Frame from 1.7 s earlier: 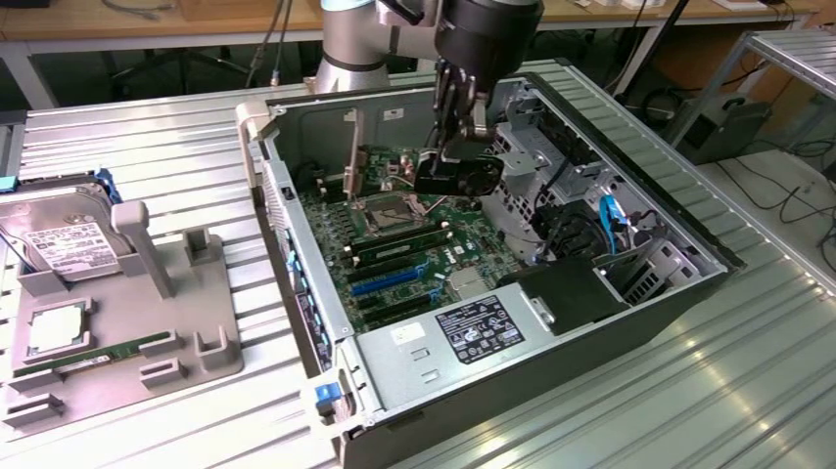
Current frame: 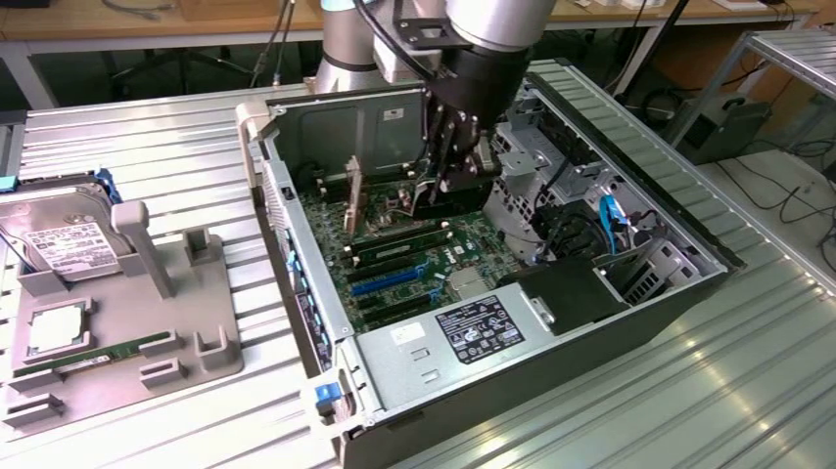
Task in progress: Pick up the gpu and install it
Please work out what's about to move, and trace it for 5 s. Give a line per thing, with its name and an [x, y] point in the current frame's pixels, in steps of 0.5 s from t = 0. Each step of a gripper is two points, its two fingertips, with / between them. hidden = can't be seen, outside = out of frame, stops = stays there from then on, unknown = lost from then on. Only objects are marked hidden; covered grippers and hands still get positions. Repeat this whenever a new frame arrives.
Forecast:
graphics card with black heatsink: [419, 201] [410, 215] [404, 227] [396, 234] [390, 241] [387, 247] [385, 251] [384, 254] stops
gripper: [502, 187]/[506, 198] [491, 200]/[495, 211] [484, 212]/[489, 223] [472, 222]/[477, 233] [466, 230]/[470, 241] [464, 236]/[469, 247] [463, 242]/[467, 253] [463, 243]/[467, 254] [462, 247]/[466, 257] stops

